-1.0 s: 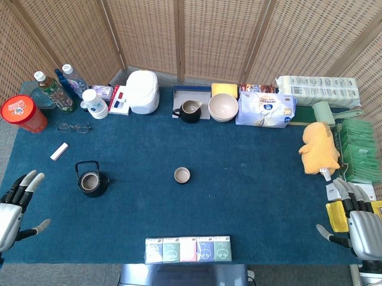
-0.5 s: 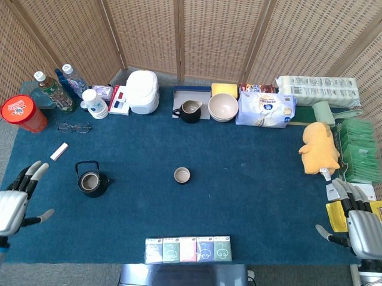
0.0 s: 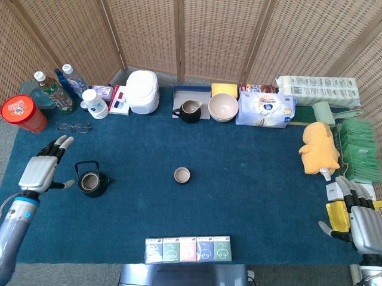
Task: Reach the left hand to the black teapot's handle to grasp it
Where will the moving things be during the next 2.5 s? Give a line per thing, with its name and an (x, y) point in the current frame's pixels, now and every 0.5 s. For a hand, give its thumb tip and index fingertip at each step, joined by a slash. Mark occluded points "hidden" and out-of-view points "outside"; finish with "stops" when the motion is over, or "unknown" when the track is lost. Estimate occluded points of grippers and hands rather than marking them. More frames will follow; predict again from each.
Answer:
black teapot: (93, 182) (93, 182) (93, 182) (93, 182) (93, 182) (107, 169)
left hand: (73, 181)/(73, 138) (89, 173)/(90, 132) (91, 169)/(92, 131) (97, 170)/(103, 138) (95, 171)/(97, 158) (110, 167)/(110, 154)

